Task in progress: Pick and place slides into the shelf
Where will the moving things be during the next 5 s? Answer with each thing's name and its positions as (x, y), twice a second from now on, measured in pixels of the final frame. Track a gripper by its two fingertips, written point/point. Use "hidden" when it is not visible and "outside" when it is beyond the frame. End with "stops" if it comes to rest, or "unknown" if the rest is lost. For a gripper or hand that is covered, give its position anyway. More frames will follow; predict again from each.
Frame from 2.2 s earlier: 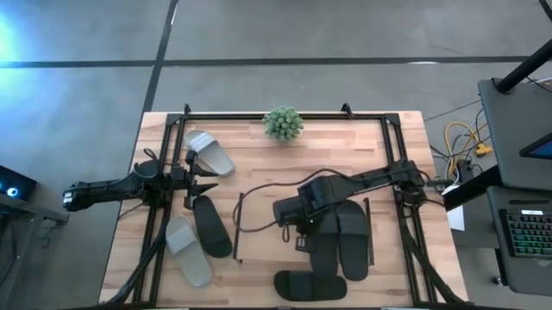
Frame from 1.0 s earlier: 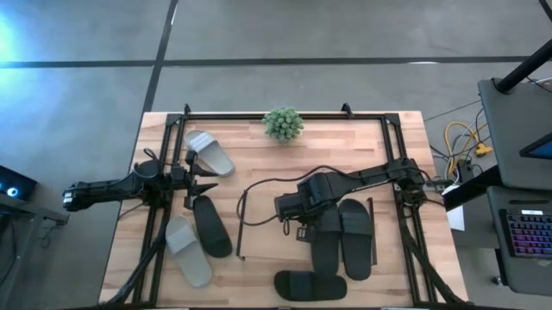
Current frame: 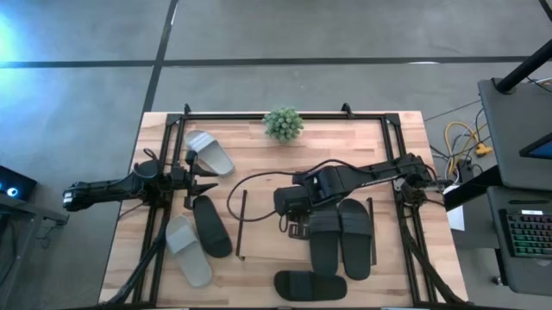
robot's left gripper: (218, 176)/(218, 184) (218, 177)/(218, 184) (218, 176)/(218, 184) (218, 177)/(218, 184) (218, 177)/(218, 184) (218, 177)/(218, 184) (218, 177)/(218, 184) (218, 176)/(218, 184) (218, 176)/(218, 184) (216, 174)/(216, 181) (200, 160)/(195, 163)
robot's right gripper: (289, 215)/(290, 209) (288, 218)/(289, 205) (290, 212)/(292, 199) (305, 230)/(304, 215) (320, 259)/(318, 244) (325, 267)/(323, 252) (323, 268)/(329, 256) (336, 285)/(346, 276) (333, 295)/(342, 286) (338, 301)/(348, 292) (343, 305)/(352, 296)

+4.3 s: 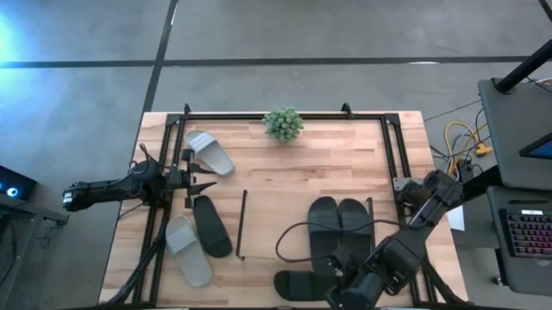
robot's left gripper: (217, 174)/(217, 182) (208, 168)/(204, 171) (188, 155)/(181, 159) (192, 160)/(185, 163) stops
robot's right gripper: (335, 297)/(344, 288) (343, 306)/(352, 297) (343, 305)/(352, 296) outside outside (309, 308)/(319, 302) (302, 297)/(311, 291) (299, 299)/(309, 293) (299, 298)/(309, 293) (303, 297)/(304, 296) (299, 303)/(299, 303)

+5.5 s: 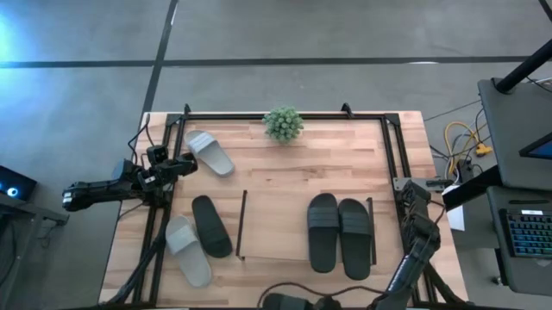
dark slide sandal: (298, 307) (294, 254) (278, 226) (276, 226) (276, 226) (274, 230) (271, 230) (270, 229) (269, 228) (267, 227) (265, 226)
robot's left gripper: (194, 164)/(188, 166) (193, 165)/(187, 168) (181, 167)/(175, 170) (189, 178)/(184, 181) (189, 182)/(182, 185) stops
robot's right gripper: outside (289, 260)/(289, 260) (271, 226)/(271, 226) (267, 217)/(270, 217) (263, 216)/(272, 219) (254, 226)/(264, 228) (264, 254)/(275, 250) (289, 268)/(291, 267) (292, 267)/(292, 267) (286, 262)/(286, 262) (263, 261)/(263, 261)

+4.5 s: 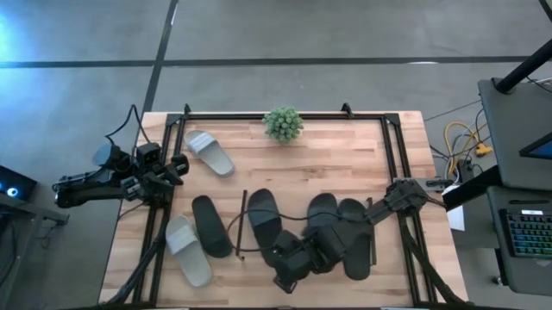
robot's left gripper: (188, 182)/(181, 186) (188, 182)/(181, 186) (188, 182)/(181, 186) (197, 181)/(191, 184) (199, 200)/(195, 207) (201, 205)/(201, 211) (208, 215)/(209, 222) (212, 220)/(212, 227) (213, 231)/(213, 238) (211, 235)/(211, 235) (202, 233)/(202, 233)
robot's right gripper: (286, 262)/(286, 262) (263, 261)/(263, 261) (262, 266)/(262, 266) (259, 264)/(259, 264) (256, 266)/(259, 263) (265, 234)/(268, 229) (275, 228)/(278, 223) stops

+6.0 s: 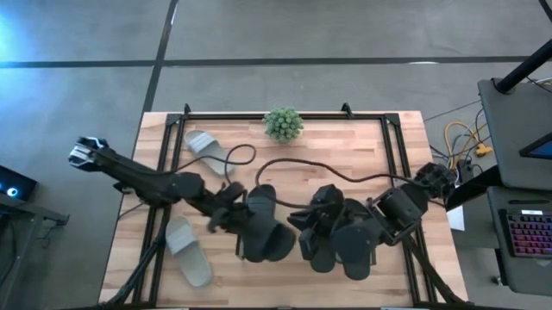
dark slide sandal: (258, 232) (301, 237) (310, 236) (309, 235) (309, 235) (308, 234) (306, 234) (304, 233) stops
robot's left gripper: (257, 231)/(257, 231) (294, 229)/(294, 229) (299, 226)/(299, 229) (298, 223)/(298, 226) (297, 224)/(298, 227) (297, 229)/(297, 232) (296, 231)/(295, 234) (296, 228)/(296, 231) stops
robot's right gripper: (289, 219)/(291, 216) (315, 229)/(317, 227) (322, 255)/(326, 250) (323, 259)/(328, 254) (323, 258)/(329, 254) (322, 254)/(328, 251) (322, 252)/(329, 248) (316, 240)/(322, 236) (314, 239)/(321, 235) (309, 233)/(314, 230) (313, 229)/(313, 229)

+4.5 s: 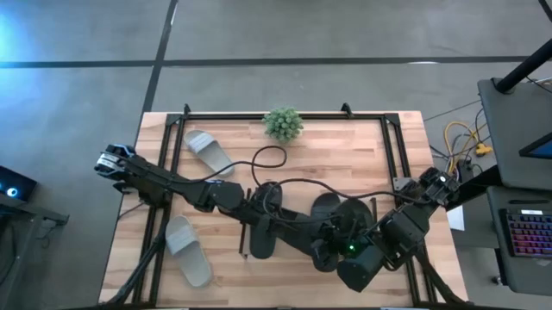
dark slide sandal: (301, 232) (302, 231) (306, 219) (321, 216) (327, 225) (316, 231) (309, 229) (302, 227) (296, 225) stops
robot's left gripper: (298, 226)/(296, 230) (298, 226)/(297, 230) (298, 223)/(297, 227) (287, 211)/(283, 215) (256, 179)/(255, 185) (259, 182)/(259, 188) (259, 182)/(260, 187) (260, 183)/(260, 188) (260, 182)/(260, 188) (253, 186)/(255, 192) (256, 192)/(259, 199)
robot's right gripper: (309, 233)/(314, 230) (313, 229)/(313, 229) (320, 230)/(320, 230) (340, 224)/(340, 224) (337, 230)/(337, 230) (328, 232)/(328, 232) (310, 216)/(310, 216) (301, 209)/(302, 202) (300, 198)/(303, 188) (311, 216)/(315, 210) (313, 214)/(317, 208)

